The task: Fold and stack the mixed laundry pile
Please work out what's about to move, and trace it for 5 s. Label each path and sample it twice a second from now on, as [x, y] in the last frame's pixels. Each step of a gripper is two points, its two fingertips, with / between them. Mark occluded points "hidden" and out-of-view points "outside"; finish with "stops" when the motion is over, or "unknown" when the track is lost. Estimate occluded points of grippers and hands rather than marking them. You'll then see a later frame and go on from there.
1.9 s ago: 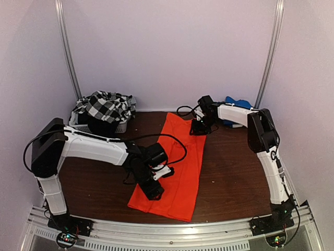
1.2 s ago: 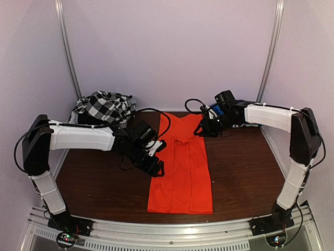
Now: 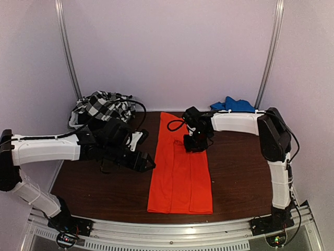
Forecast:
left gripper: [154, 168]/[156, 165] [152, 168]/[154, 165] [151, 168]/[153, 166] [151, 169]/[152, 166] [151, 169]/[152, 166] [151, 169]/[152, 166] [149, 171]/[151, 168] [146, 173]/[148, 170] [143, 173]/[145, 170] [142, 173]/[143, 170] [140, 173]/[142, 170]
right gripper: [186, 150]/[188, 152] [186, 152]/[189, 155] [185, 152]/[188, 155] [186, 151]/[189, 153] [186, 153]/[189, 155] [185, 152]/[188, 155] [183, 153]/[185, 156] [183, 159]/[186, 161] [185, 166]/[188, 169] [186, 172]/[189, 174] [184, 175]/[187, 178]

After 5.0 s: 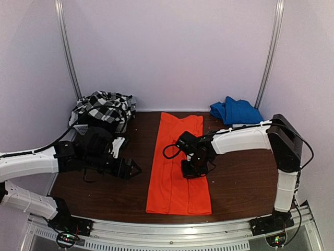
red t-shirt: [178, 167] [178, 168] [178, 168] [178, 168] [178, 168] [178, 168] [176, 168] [176, 168] [176, 168] [178, 173] [177, 175]
left gripper: [140, 173]/[142, 170] [141, 174]/[142, 171] [139, 180]/[140, 177] [138, 181]/[139, 178] [137, 181]/[139, 178] [138, 182]/[139, 180] [139, 185]/[140, 182] [140, 201]/[141, 199] [143, 209]/[144, 207] [149, 220]/[150, 218] [144, 220]/[145, 218]
right gripper: [184, 175]/[187, 178] [182, 177]/[185, 179] [179, 181]/[182, 183] [184, 199]/[187, 202] [185, 207]/[188, 210] [182, 206]/[185, 209] [182, 211]/[185, 213] [197, 200]/[199, 203] [201, 208]/[203, 210] [200, 216]/[201, 219] [206, 219]/[207, 221]

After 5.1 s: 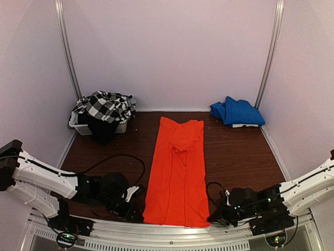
red t-shirt: [177, 175] [177, 175] [177, 174] [179, 165] [179, 156] [180, 152] [180, 150] [180, 148] stops
left gripper: [143, 220]/[144, 218] [142, 220]/[143, 218] [146, 214]/[147, 212] [156, 188]/[157, 186] [161, 162]/[161, 160] [161, 150]/[162, 149] [160, 146]/[161, 144] [160, 142]/[161, 140] [158, 138]/[160, 135] [161, 147]/[164, 144] [165, 139]/[167, 136]
right gripper: [207, 219]/[208, 221] [203, 220]/[204, 222] [198, 219]/[199, 221] [198, 189]/[199, 191] [199, 159]/[200, 161] [199, 148]/[200, 149] [198, 144]/[199, 146] [198, 138]/[200, 141] [198, 130]/[201, 134] [187, 145]/[190, 148] [184, 140]/[187, 144]

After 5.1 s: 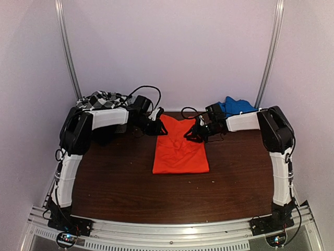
red t-shirt: [181, 146] [181, 146] [180, 146] [180, 148] [179, 157] [178, 164] [179, 161] [178, 172] [176, 181] [176, 176] [176, 176]
left gripper: [166, 135]/[168, 132] [153, 155]/[155, 153] [153, 168]/[154, 165] [154, 175]/[155, 173] [147, 178]/[148, 176] [144, 173]/[144, 170] [152, 166]/[152, 164] [150, 170]/[151, 168] [145, 168]/[146, 166] [147, 156]/[148, 154] [149, 156]/[151, 153]
right gripper: [184, 136]/[187, 140] [200, 149]/[204, 154] [202, 161]/[205, 165] [203, 172]/[204, 174] [203, 180]/[204, 182] [203, 178]/[204, 180] [200, 165]/[201, 167] [201, 169]/[202, 171] [204, 170]/[205, 172] [202, 155]/[205, 158] [197, 148]/[204, 153]

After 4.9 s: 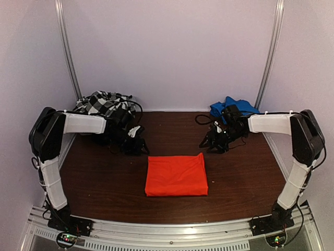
red t-shirt: [176, 176] [176, 176] [178, 172] [182, 166] [182, 166] [176, 177] [169, 188] [169, 188] [170, 187] [170, 185] [170, 183]
left gripper: [147, 155]/[149, 152] [162, 160]/[165, 158] [162, 153]/[164, 151] [160, 136]/[161, 134] [162, 146]/[166, 144] [155, 155]/[158, 153] [147, 165]/[149, 162] [170, 157]/[172, 154] [176, 165]/[179, 163] [168, 157]/[169, 154] [148, 145]/[151, 142]
right gripper: [199, 146]/[207, 152] [183, 158]/[187, 163] [191, 151]/[196, 156] [199, 136]/[204, 142] [201, 162]/[208, 167] [197, 168]/[201, 172] [192, 174]/[194, 176] [192, 175]/[194, 176] [195, 177]/[197, 179] [195, 169]/[198, 172] [192, 151]/[201, 156]

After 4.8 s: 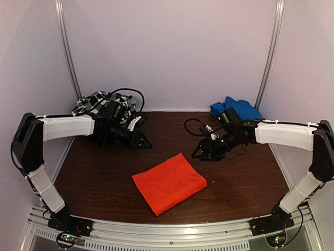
red t-shirt: [170, 184] [172, 181] [174, 177] [176, 175] [176, 175] [176, 175] [177, 175] [177, 175] [169, 169] [164, 166] [164, 166]
left gripper: [150, 149]/[152, 146] [144, 138]/[147, 135] [138, 128]/[142, 124] [136, 123]/[142, 119] [158, 174]/[161, 170] [162, 183]/[171, 177] [155, 171]/[163, 164] [163, 148]/[171, 143] [156, 142]/[161, 138] [157, 141]/[164, 137] [170, 182]/[177, 179]
right gripper: [192, 156]/[200, 159] [194, 142]/[204, 148] [196, 128]/[208, 137] [200, 121]/[213, 133] [168, 170]/[179, 182] [170, 173]/[178, 187] [180, 161]/[188, 175] [183, 140]/[193, 153] [192, 141]/[202, 153] [203, 140]/[213, 151] [209, 154]/[217, 166]

